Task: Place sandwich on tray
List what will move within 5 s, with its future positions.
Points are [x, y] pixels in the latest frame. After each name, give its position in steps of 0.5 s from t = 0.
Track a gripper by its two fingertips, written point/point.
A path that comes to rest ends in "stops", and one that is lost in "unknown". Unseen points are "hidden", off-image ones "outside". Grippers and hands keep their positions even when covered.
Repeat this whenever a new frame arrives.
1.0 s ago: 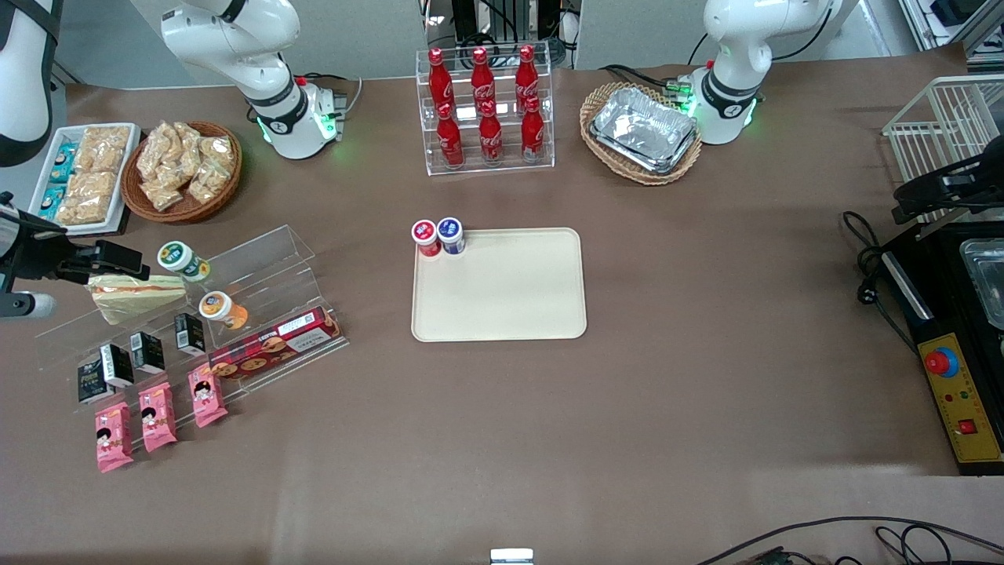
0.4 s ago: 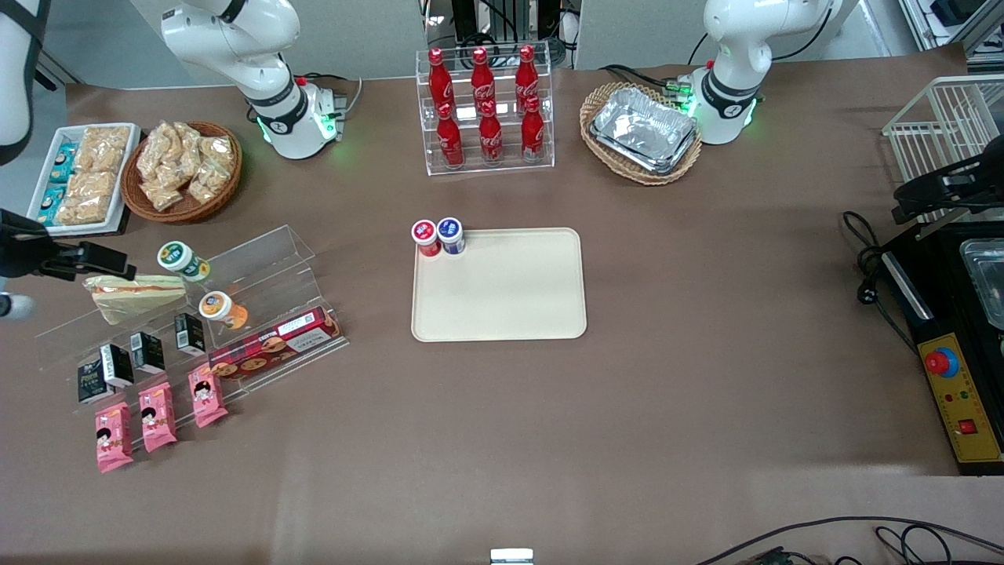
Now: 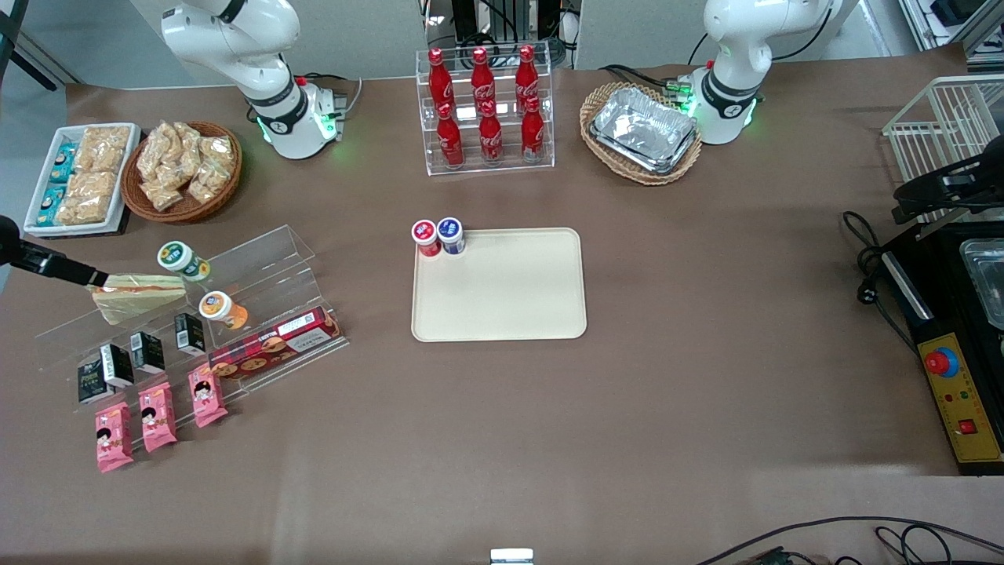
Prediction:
wrapped triangular sandwich: [135, 293] [135, 293] [135, 293] [135, 293] [135, 293] [135, 293] [135, 293] [132, 293] [113, 291] [87, 277] [148, 273]
gripper: [57, 262]/[103, 281] [56, 250]/[79, 295] [39, 248]/[56, 295] [84, 274]/[97, 317] [102, 269]/[116, 309] [96, 270]/[111, 310] [103, 276]/[118, 316] [114, 287]/[124, 308] [87, 289]/[97, 303] [48, 269]/[59, 285] [117, 272]/[130, 288]

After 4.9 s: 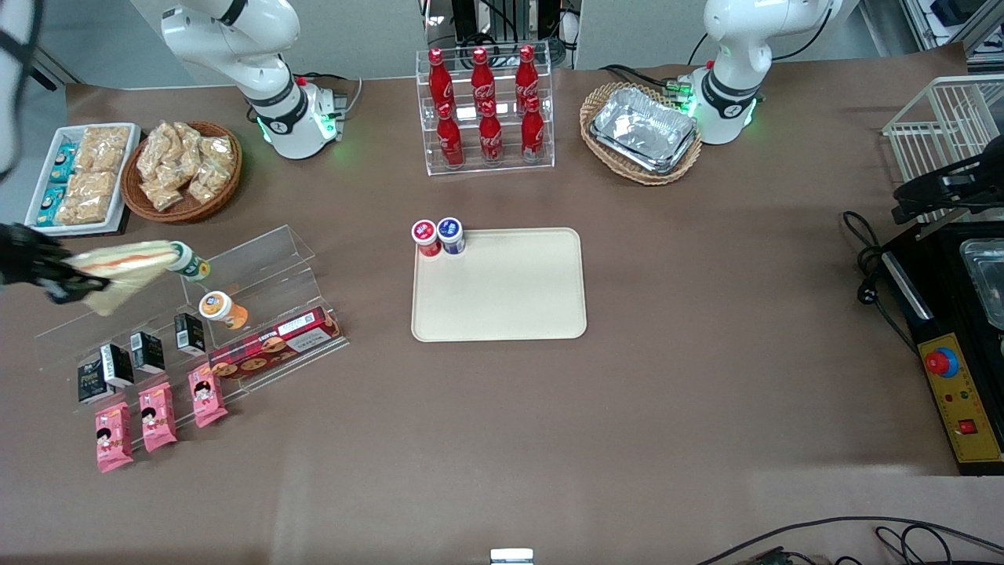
wrapped triangular sandwich: [121, 273] [259, 273] [357, 288] [424, 301] [469, 306] [481, 315] stops
gripper: [92, 269]/[105, 285] [231, 270]/[244, 287] [334, 285]/[346, 301] [408, 294]/[416, 313] [458, 295]/[464, 312] [467, 304]/[473, 322] [472, 307]/[477, 325] [469, 298]/[479, 334] [423, 314]/[443, 352] [313, 333]/[347, 366] [171, 345]/[217, 364]

